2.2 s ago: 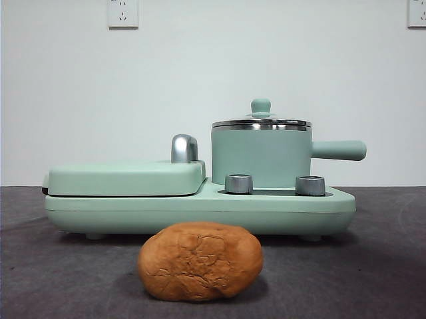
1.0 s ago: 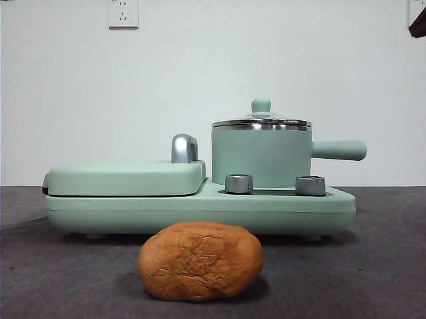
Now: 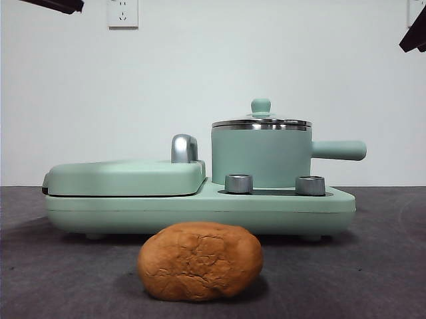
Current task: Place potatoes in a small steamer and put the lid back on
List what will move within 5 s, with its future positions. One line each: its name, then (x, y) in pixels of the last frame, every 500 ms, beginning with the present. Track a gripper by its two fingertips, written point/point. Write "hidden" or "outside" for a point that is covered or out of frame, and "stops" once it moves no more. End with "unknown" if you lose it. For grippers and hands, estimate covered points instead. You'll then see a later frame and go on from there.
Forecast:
glass lid with green knob: (262, 117) (262, 117) (262, 117) (262, 117) (262, 117) (262, 117) (262, 117) (262, 116) (263, 114) (259, 91) (245, 62)
left gripper: (83, 7)/(72, 13) (123, 14)/(107, 19) (184, 38)/(165, 43) (236, 58)/(215, 64) (264, 77)/(243, 83) (274, 100)/(252, 105) (273, 107)/(252, 111) (272, 107)/(254, 110) (273, 106)/(254, 109) (269, 78)/(250, 81) (255, 44)/(237, 48)

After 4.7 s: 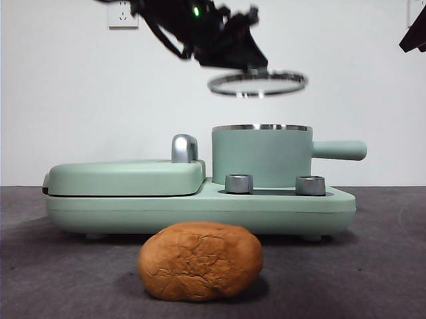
brown potato: (200, 261) (200, 261) (200, 261) (200, 261) (200, 261) (199, 262) (202, 264) (294, 172) (319, 72) (281, 81) (265, 126)
glass lid with green knob: (258, 80) (237, 51) (213, 30) (188, 15) (132, 15) (112, 16) (100, 16) stops
left gripper: (267, 65)/(248, 68) (248, 31)/(229, 35) (225, 7)/(208, 11) outside outside outside outside outside outside outside outside
right gripper: (401, 48)/(420, 50) (389, 46)/(407, 49) (356, 46)/(371, 51) (298, 97)/(311, 103) (248, 145)/(266, 145) (216, 215)/(243, 207) (207, 269)/(240, 255) (301, 177)/(348, 160) (317, 71)/(359, 64) (277, 81)/(308, 78) (262, 127)/(283, 122)

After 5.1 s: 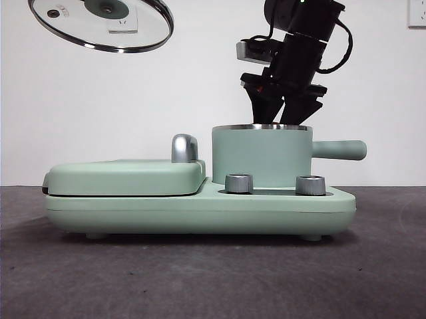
glass lid with green knob: (100, 16) (100, 16) (100, 16) (105, 22) (133, 31) (190, 46) (235, 72) (254, 89) (258, 98) (259, 104) (261, 111)
left gripper: outside outside outside outside (150, 9)/(126, 16) (202, 23)/(181, 29) (245, 53)/(226, 57) (264, 73)/(245, 77) (268, 85)/(249, 89) (269, 91)/(251, 94) (271, 100)/(253, 103)
right gripper: (260, 140)/(278, 134) (258, 140)/(279, 137) (277, 59)/(300, 62) (324, 14)/(350, 22) (357, 11)/(385, 21) outside outside outside outside outside outside

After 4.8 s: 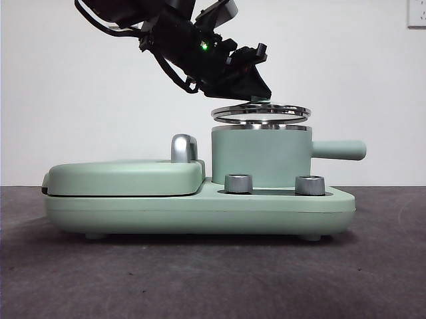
glass lid with green knob: (261, 108) (262, 115) stops
left gripper: (271, 96)/(252, 99) (272, 106)/(253, 109) (271, 108)/(253, 110) (271, 107)/(251, 110) (264, 64)/(241, 72) (219, 25)/(195, 41) (165, 9)/(140, 29) (106, 15)/(79, 39) (62, 11)/(35, 37) (35, 3)/(9, 29) outside

